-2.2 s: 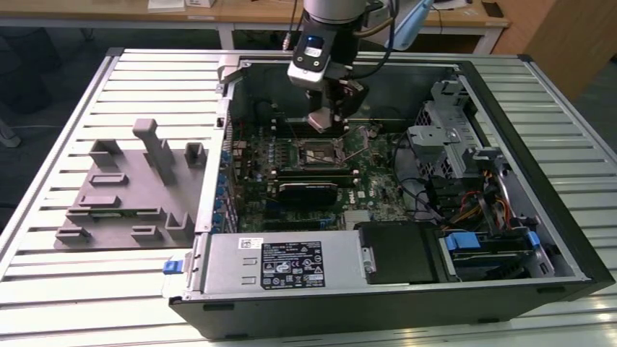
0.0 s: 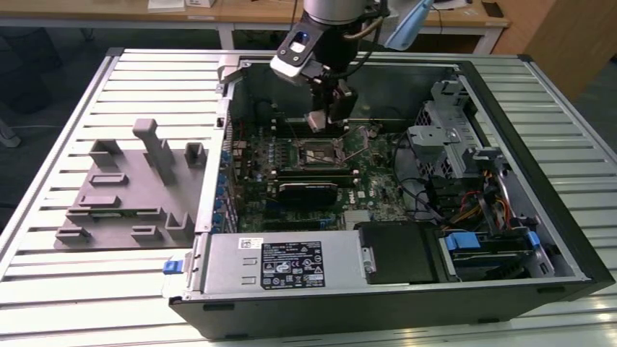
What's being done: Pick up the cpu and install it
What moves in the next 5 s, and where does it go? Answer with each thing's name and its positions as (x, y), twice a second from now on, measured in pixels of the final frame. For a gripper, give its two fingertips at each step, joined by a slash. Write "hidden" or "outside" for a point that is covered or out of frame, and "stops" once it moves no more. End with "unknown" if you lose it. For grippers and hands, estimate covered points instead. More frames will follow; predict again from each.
silver CPU chip: (322, 120) (322, 120) (322, 121) (322, 121) (322, 124) (322, 126) (321, 129) (321, 131) stops
gripper: (330, 130)/(320, 113) (329, 131)/(321, 114) (328, 132)/(321, 114) (327, 132)/(321, 115) (327, 135)/(321, 117) (326, 138)/(321, 121) (326, 141)/(321, 123) (325, 143)/(321, 126) (324, 145)/(321, 128) stops

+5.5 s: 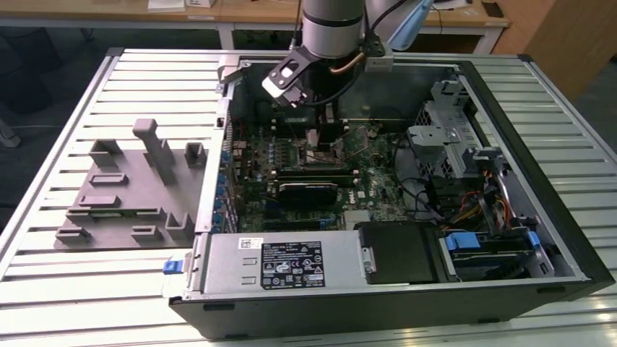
silver CPU chip: (321, 137) (321, 139) (321, 141) (321, 143) (322, 144) (322, 146) (322, 146) (322, 147) stops
gripper: (323, 150)/(321, 132) (322, 151)/(321, 134) (322, 153)/(321, 135) (322, 155)/(321, 137) (323, 156)/(321, 139) (323, 158)/(321, 141) stops

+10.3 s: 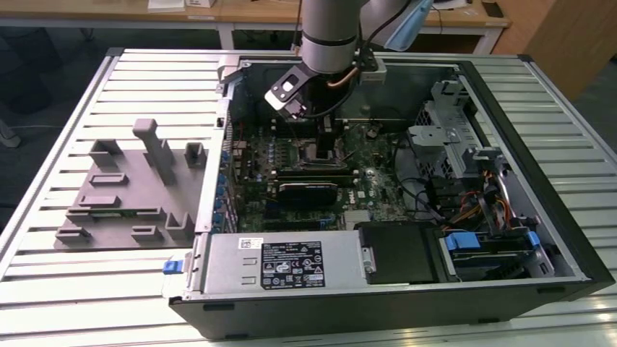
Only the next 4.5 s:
gripper: (322, 157)/(319, 137) (321, 155)/(320, 140) (321, 151)/(320, 144) (321, 147)/(320, 147) (321, 147)/(321, 147) (321, 147)/(321, 146) (321, 145)/(321, 145) (321, 142)/(321, 142) stops

